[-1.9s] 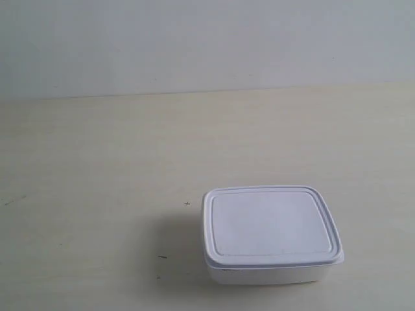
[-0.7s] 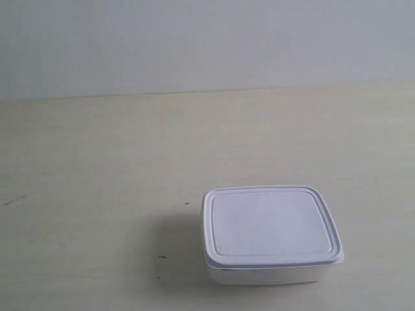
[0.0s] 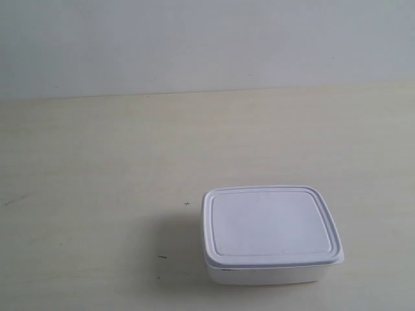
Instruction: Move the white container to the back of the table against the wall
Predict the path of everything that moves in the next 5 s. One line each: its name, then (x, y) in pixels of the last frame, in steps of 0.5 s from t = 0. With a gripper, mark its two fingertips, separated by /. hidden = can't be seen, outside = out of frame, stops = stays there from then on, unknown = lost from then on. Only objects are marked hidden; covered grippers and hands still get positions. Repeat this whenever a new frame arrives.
white lidded container: (271, 235) (271, 235) (271, 235) (271, 235) (271, 235) (271, 235) (271, 235) (271, 235) (271, 235) (268, 229) (265, 220)
robot's left gripper: outside outside outside outside (62, 139)/(62, 139) (115, 208)/(115, 209) (180, 282)/(180, 283) (216, 297)/(217, 297) (235, 291)/(235, 291) (237, 272)/(237, 273) (236, 250)/(236, 250)
robot's right gripper: outside outside outside (409, 107)/(409, 107) (357, 188)/(357, 188) (328, 257)/(328, 256) (324, 273)/(324, 273) (323, 310)/(323, 310) (310, 305)/(311, 304) (316, 288)/(317, 288) (307, 267)/(308, 266)

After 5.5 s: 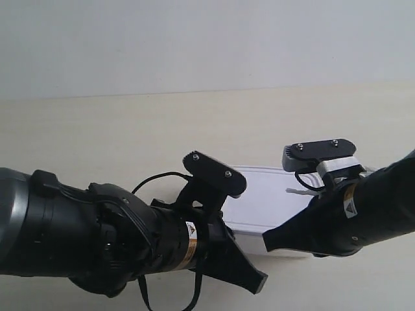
white lidded container: (261, 211) (257, 201) (253, 187) (252, 167) (247, 155) (246, 144) (242, 135) (238, 128) (237, 122) (239, 119) (237, 115)
robot's left gripper: (233, 244)/(234, 245) (230, 240)/(230, 241) (233, 224)/(234, 224) (219, 192)/(219, 192) (242, 196)/(242, 196) (254, 184)/(254, 184) (236, 156)/(236, 156) (224, 141)/(224, 141) (228, 131)/(229, 131) (232, 146)/(232, 146) (231, 130)/(231, 130)
robot's right gripper: (297, 243)/(298, 243) (296, 236)/(297, 236) (289, 216)/(289, 216) (278, 190)/(279, 190) (270, 168)/(270, 168) (278, 160)/(278, 160) (281, 150)/(281, 150) (272, 146)/(273, 146) (261, 137)/(262, 136) (264, 138)/(265, 137) (263, 129)/(263, 129)

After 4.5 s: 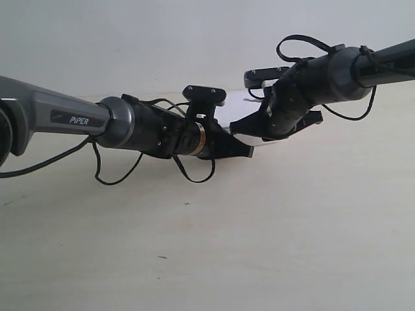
white lidded container: (239, 119) (237, 115) (234, 110) (232, 105) (230, 102) (230, 98) (230, 97) (231, 96) (231, 94) stops
robot's left gripper: (232, 146)/(232, 146) (231, 130)/(231, 130) (231, 116)/(231, 116) (207, 124)/(207, 124) (169, 134)/(169, 134) (136, 151)/(136, 151) (97, 165)/(98, 166) (71, 189)/(72, 189) (68, 195)/(68, 195) stops
robot's right gripper: (264, 138)/(265, 137) (263, 129)/(263, 129) (255, 126)/(256, 126) (239, 128)/(240, 128) (227, 118)/(228, 118) (224, 108)/(224, 108) (228, 112)/(229, 112) (233, 109)/(233, 109) (237, 104)/(237, 104) (232, 105)/(233, 105) (231, 105)/(231, 105)

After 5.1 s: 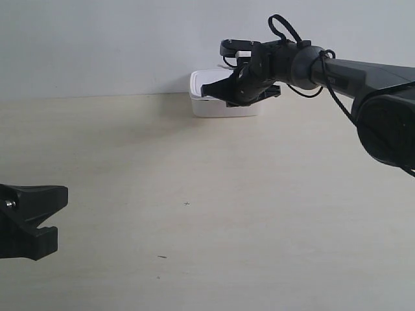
robot's left gripper: (67, 194)/(67, 194) (65, 193)/(66, 193) (65, 193)/(65, 194) (64, 194)/(65, 194) (26, 223)/(26, 223) outside outside outside outside outside outside
robot's right gripper: (231, 106)/(231, 106) (229, 108)/(229, 108) (232, 124)/(233, 124) (240, 118)/(241, 118) (284, 114)/(285, 114) (382, 149)/(383, 149) outside outside outside outside outside

